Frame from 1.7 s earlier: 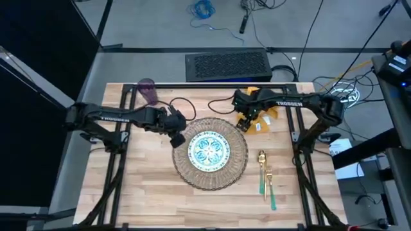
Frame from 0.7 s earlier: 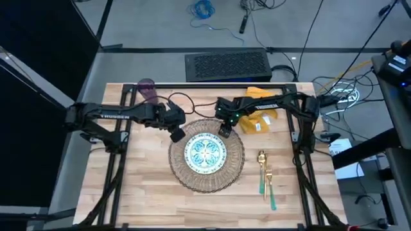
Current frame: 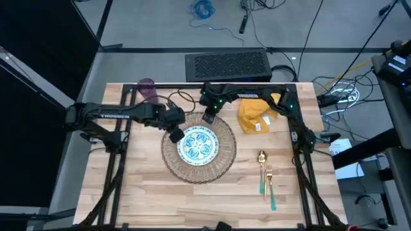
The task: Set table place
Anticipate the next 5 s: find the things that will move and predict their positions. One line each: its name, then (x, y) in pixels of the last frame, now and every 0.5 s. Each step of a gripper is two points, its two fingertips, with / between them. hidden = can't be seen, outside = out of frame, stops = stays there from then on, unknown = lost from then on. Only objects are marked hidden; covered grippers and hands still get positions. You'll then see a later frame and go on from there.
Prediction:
round wicker placemat: (198, 148) (199, 150) (200, 149) (201, 146) (201, 146) (201, 146) (205, 140) (207, 139) (209, 133) (211, 129) (211, 129)
blue and white patterned plate: (198, 146) (198, 148) (199, 147) (201, 144) (201, 144) (201, 144) (205, 139) (206, 137) (209, 131) (211, 126) (211, 126)
right gripper: (209, 116)/(207, 113) (207, 125)/(205, 121) (208, 129)/(205, 124) (212, 122)/(209, 117) (215, 116)/(212, 111) (215, 115)/(213, 112) (220, 110)/(218, 107) (221, 108)/(219, 105) (223, 103)/(221, 100) (235, 97)/(231, 93) (246, 101)/(239, 95)

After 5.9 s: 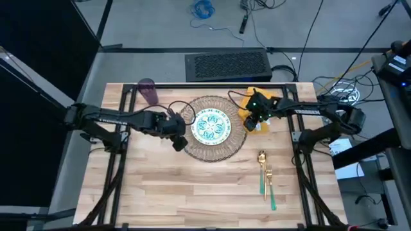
yellow cloth napkin: (259, 110) (259, 110) (255, 117) (237, 141) (215, 151) (211, 145) (207, 145) (202, 145) stops
left gripper: (179, 135)/(183, 131) (184, 131)/(187, 127) (195, 127)/(197, 123) (203, 136)/(203, 133) (199, 157)/(199, 155) (199, 161)/(197, 159) (194, 161)/(191, 157) (192, 161)/(186, 154) (195, 156)/(186, 145) (192, 153)/(184, 144) (193, 146)/(187, 139)
right gripper: (258, 118)/(249, 110) (255, 118)/(251, 114) (251, 124)/(250, 122) (237, 138)/(237, 136) (220, 133)/(219, 131) (214, 129)/(214, 127) (208, 129)/(207, 127) (202, 128)/(202, 127) (200, 124)/(200, 122) (201, 125)/(201, 123) (202, 127)/(202, 125)

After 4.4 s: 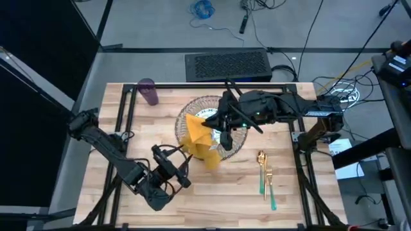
yellow cloth napkin: (200, 142) (203, 143) (201, 146) (194, 150) (179, 158) (176, 160) (175, 160) (176, 159) (176, 158) (180, 151) (189, 135)
left gripper: (192, 155)/(183, 145) (193, 147)/(187, 140) (180, 147)/(178, 144) (162, 148)/(162, 146) (154, 147)/(154, 145) (153, 147)/(153, 145) (153, 146)/(152, 144) (153, 146)/(153, 144) (154, 146)/(153, 144) (154, 142)/(153, 140) (153, 132)/(152, 130)
right gripper: (201, 124)/(201, 123) (202, 127)/(202, 125) (211, 130)/(209, 121) (212, 140)/(211, 128) (205, 156)/(205, 145) (192, 163)/(190, 152) (177, 169)/(174, 157) (175, 157)/(172, 150) (172, 146)/(171, 143) (181, 128)/(180, 126) (203, 100)/(202, 98)

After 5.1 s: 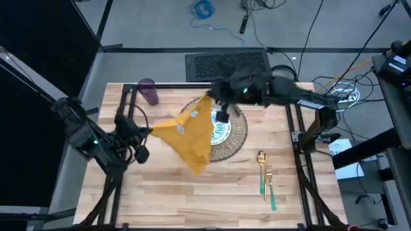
yellow cloth napkin: (191, 132) (183, 119) (179, 118) (183, 160) (180, 178) (180, 182) (180, 182) (180, 182) (180, 182) (180, 184) (180, 187)
left gripper: (153, 130)/(152, 128) (146, 120)/(146, 118) (144, 123)/(143, 121) (159, 174)/(158, 172) (170, 204)/(169, 202) (171, 213)/(170, 211) (170, 213)/(169, 211) (171, 211)/(169, 209) (171, 210)/(170, 209) (172, 208)/(171, 206) (174, 206)/(172, 204)
right gripper: (207, 94)/(206, 92) (212, 85)/(212, 83) (216, 90)/(216, 88) (217, 147)/(217, 145) (214, 170)/(213, 167) (205, 168)/(204, 161) (199, 162)/(197, 154) (195, 162)/(193, 153) (194, 161)/(193, 155) (194, 164)/(193, 160) (194, 168)/(193, 165)

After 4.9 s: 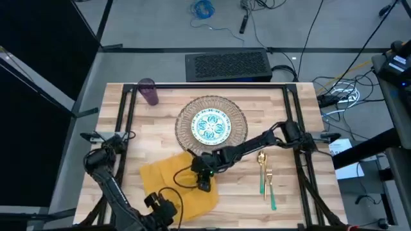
right gripper: (193, 167)/(192, 164) (198, 171)/(196, 168) (200, 173)/(198, 166) (199, 173)/(197, 166) (198, 172)/(197, 167) (198, 171)/(196, 168) (196, 169)/(195, 167) (196, 170)/(195, 167) (197, 171)/(196, 169) (199, 162)/(198, 160) (199, 166)/(198, 164)

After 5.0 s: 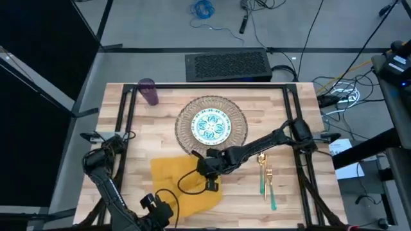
yellow cloth napkin: (185, 186) (185, 185) (186, 186) (186, 186) (186, 186) (186, 186) (187, 183) (193, 171) (198, 162) (194, 160) (189, 164)
left gripper: (171, 206)/(170, 204) (171, 206)/(169, 204) (170, 207)/(169, 205) (170, 207)/(169, 205) (170, 207)/(169, 205) (170, 206)/(169, 204) (168, 199)/(167, 197) (162, 178)/(161, 176) (154, 162)/(154, 160) (150, 161)/(150, 159) (142, 162)/(141, 160)
right gripper: (199, 166)/(198, 164) (202, 163)/(200, 159) (207, 173)/(205, 165) (210, 178)/(208, 170) (211, 182)/(209, 173) (209, 180)/(207, 176) (214, 174)/(213, 171) (227, 159)/(226, 157) (238, 147)/(237, 145) (240, 139)/(239, 137) (241, 135)/(241, 133)

